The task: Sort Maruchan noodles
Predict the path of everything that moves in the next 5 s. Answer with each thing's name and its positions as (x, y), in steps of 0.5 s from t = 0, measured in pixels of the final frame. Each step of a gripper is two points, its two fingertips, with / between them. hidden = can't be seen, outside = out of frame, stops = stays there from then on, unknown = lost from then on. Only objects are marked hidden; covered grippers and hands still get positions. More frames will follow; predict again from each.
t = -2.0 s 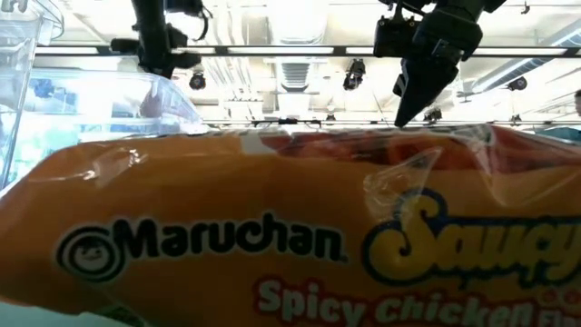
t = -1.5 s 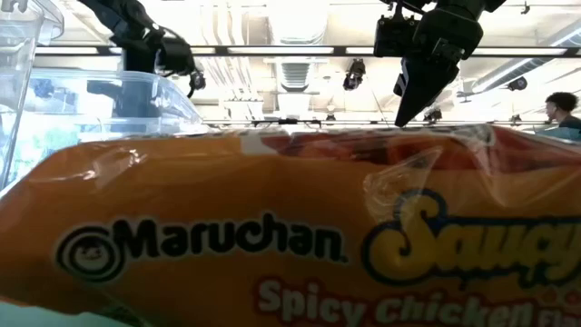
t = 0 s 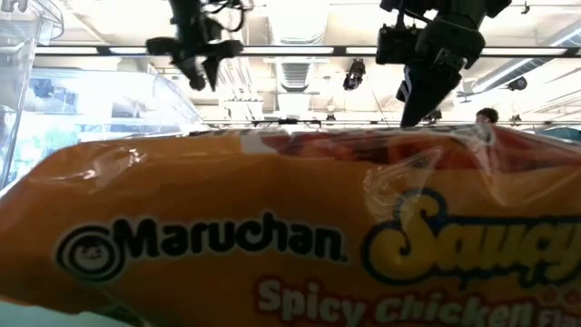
robot's left gripper: (202, 89)/(214, 90) (246, 86)/(256, 90) (269, 80)/(278, 85) (314, 109)/(324, 108) (325, 152)/(338, 145) (297, 194)/(313, 188) (283, 210)/(299, 204) (282, 211)/(297, 206) (277, 213)/(292, 209) (278, 211)/(294, 207) (281, 171)/(293, 166)
robot's right gripper: (406, 134)/(406, 134) (449, 162)/(449, 162) (470, 164)/(470, 164) (469, 156)/(469, 156) (421, 130)/(426, 137) (380, 169)/(386, 177) (374, 168)/(382, 177) (364, 177)/(378, 193) (343, 183)/(360, 204) (346, 183)/(359, 200) (364, 179)/(369, 192)

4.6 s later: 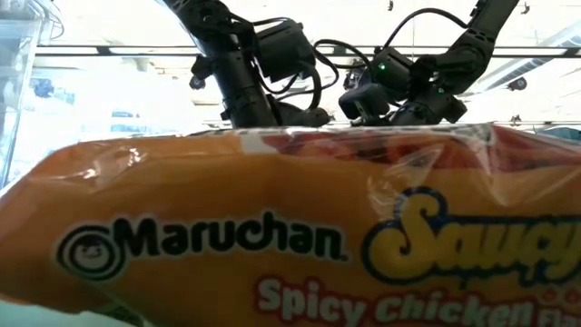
robot's left gripper: (282, 208)/(297, 204) (284, 164)/(295, 157) (316, 114)/(326, 95) (308, 99)/(319, 76) (302, 148)/(324, 112) (304, 160)/(328, 127) (305, 160)/(329, 127) (300, 165)/(325, 134) stops
robot's right gripper: (349, 182)/(359, 197) (368, 177)/(371, 190) (404, 163)/(400, 176) (387, 108)/(382, 121) (401, 137)/(405, 157) (436, 179)/(439, 193) (417, 214)/(419, 225) (418, 255)/(420, 261) (415, 201)/(417, 208) (407, 188)/(408, 196) (401, 234)/(402, 238)

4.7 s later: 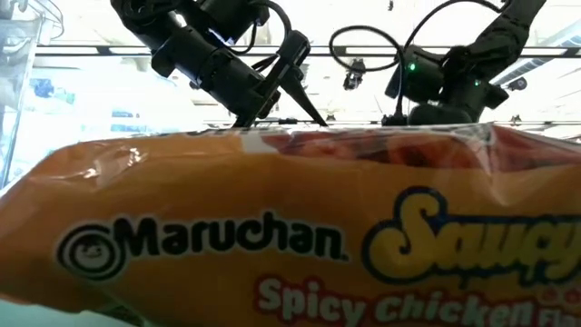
robot's left gripper: (303, 162)/(327, 131) (294, 171)/(319, 142) (290, 191)/(316, 166) (321, 210)/(348, 185) (335, 181)/(352, 169) (332, 170)/(346, 161) (339, 126)/(352, 115) (296, 17)/outside outside outside outside
robot's right gripper: (411, 212)/(411, 219) (409, 250)/(410, 254) (411, 257)/(412, 260) (406, 255)/(407, 258) (404, 251)/(405, 254) (407, 186)/(407, 193) (416, 134)/(417, 145) (407, 134)/(410, 145) (414, 141)/(418, 152) (422, 157)/(428, 167) (426, 162)/(431, 171)

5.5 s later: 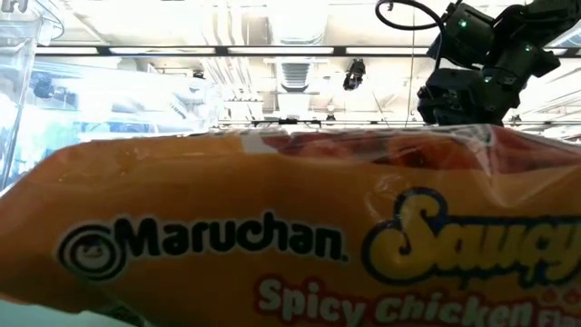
orange spicy chicken noodle packet: (336, 238) (336, 238) (336, 238) (344, 221) (353, 203) (361, 186) (307, 199) (336, 202) (337, 204) (339, 207) (339, 209)
robot's left gripper: outside outside outside outside outside outside outside outside (255, 109)/(289, 96) (234, 95)/(260, 85) (294, 91)/(327, 75)
robot's right gripper: (435, 172)/(440, 180) (434, 172)/(440, 181) (396, 35)/(396, 59) outside/(415, 7) outside (503, 127)/(480, 176) (370, 177)/(369, 198) (380, 165)/(379, 181) (371, 76)/(369, 99) (371, 75)/(370, 99) (402, 100)/(399, 120)

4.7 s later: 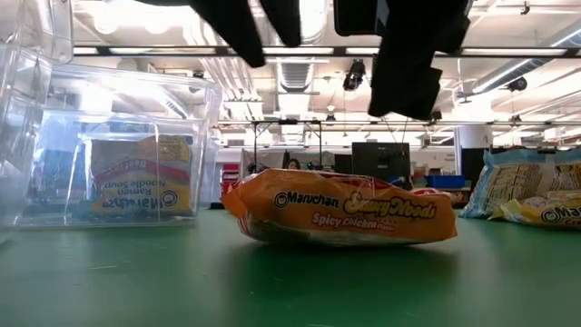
orange spicy chicken noodle packet: (340, 208) (339, 209) (338, 207) (337, 199) (335, 192) (341, 192) (347, 192) (348, 190) (368, 189) (392, 155) (380, 103)
robot's left gripper: (264, 63)/(293, 46) (294, 138)/(327, 130) (243, 217)/(260, 222) (241, 228)/(258, 233) (241, 231)/(257, 237) (245, 233)/(261, 239) (254, 231)/(269, 236) (281, 197)/(298, 200) (283, 65)/(297, 57) outside outside
robot's right gripper: (384, 87)/(382, 109) (404, 102)/(401, 121) (419, 128)/(417, 145) (381, 132)/(385, 152) (347, 118)/(356, 146) (341, 131)/(353, 163) (366, 139)/(376, 174) (367, 149)/(371, 165) (391, 141)/(391, 159) (411, 117)/(409, 134) (383, 63)/(384, 80)

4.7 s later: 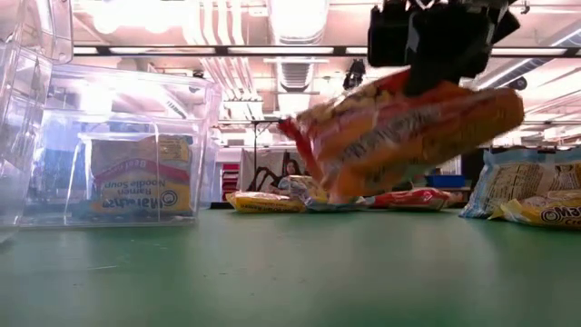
orange spicy chicken noodle packet: (399, 133) (366, 84) (333, 35) (307, 5) (290, 3) (272, 4) (265, 2) (269, 2) (262, 8) hidden hidden
robot's left gripper: outside outside outside outside (232, 10)/outside (253, 7)/outside outside outside (247, 28)/(250, 10) (175, 88)/(186, 82) (141, 125)/(155, 124)
robot's right gripper: (412, 90)/(410, 108) (375, 46)/(376, 64) outside/(347, 12) outside/(329, 12) outside outside outside outside outside outside/(359, 14) (364, 5)/(363, 26)

